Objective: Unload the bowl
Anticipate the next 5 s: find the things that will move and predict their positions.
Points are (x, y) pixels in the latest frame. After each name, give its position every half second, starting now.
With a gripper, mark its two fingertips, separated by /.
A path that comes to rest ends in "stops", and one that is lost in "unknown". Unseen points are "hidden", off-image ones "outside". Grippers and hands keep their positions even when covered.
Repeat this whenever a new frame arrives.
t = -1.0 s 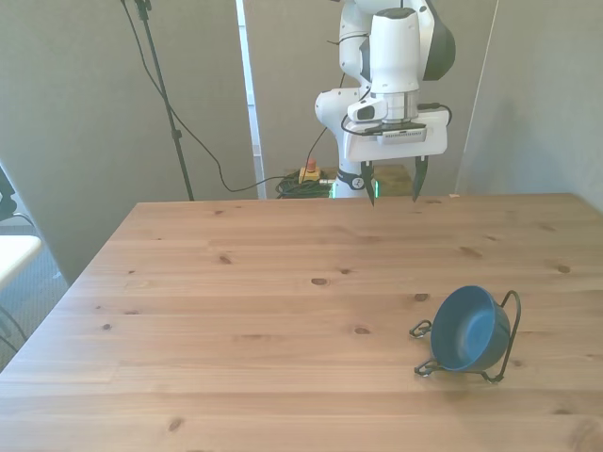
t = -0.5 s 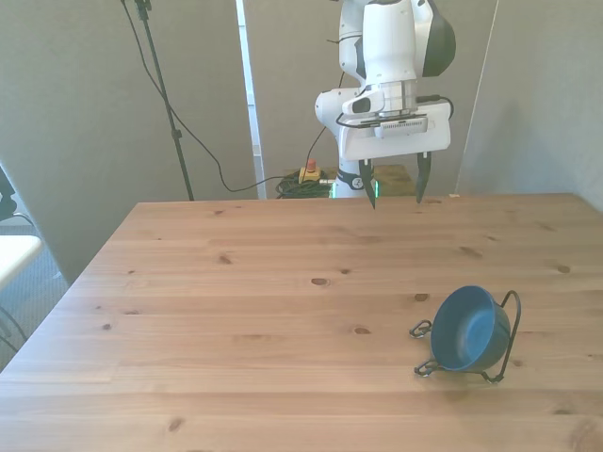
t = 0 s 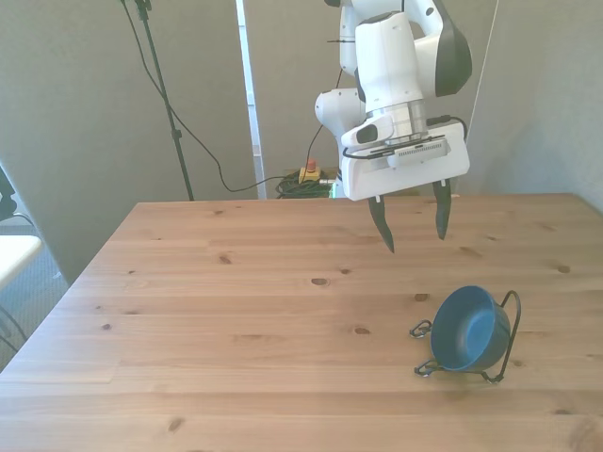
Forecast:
blue bowl: (470, 330) (470, 330) (470, 330) (470, 330) (470, 330) (470, 330) (470, 330) (469, 320) (468, 311) (461, 284) (441, 245)
gripper: (392, 245)/(437, 234) (425, 270)/(472, 255) (441, 278)/(485, 260) (447, 311)/(489, 289) (464, 319)/(498, 291) (466, 317)/(498, 289) (471, 312)/(495, 292) (479, 304)/(488, 296) (483, 295)/(483, 295) (491, 244)/(491, 244) (462, 214)/(462, 214)

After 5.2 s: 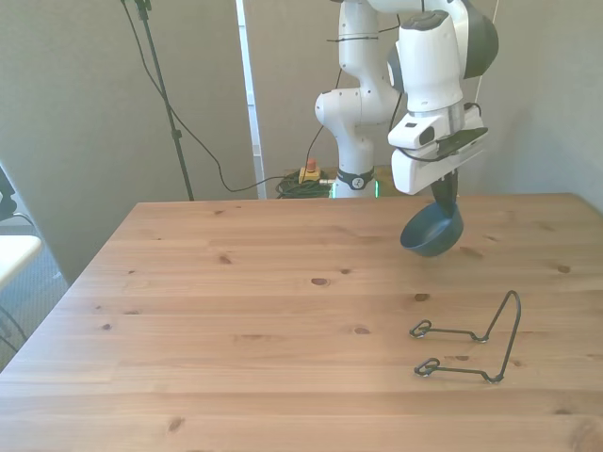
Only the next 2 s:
blue bowl: (432, 229) (403, 233) (385, 236) (380, 243) (381, 244)
gripper: (446, 214)/(446, 214) (418, 218)/(418, 218) (400, 221)/(400, 221) (396, 227)/(403, 224) (394, 233)/(417, 224)

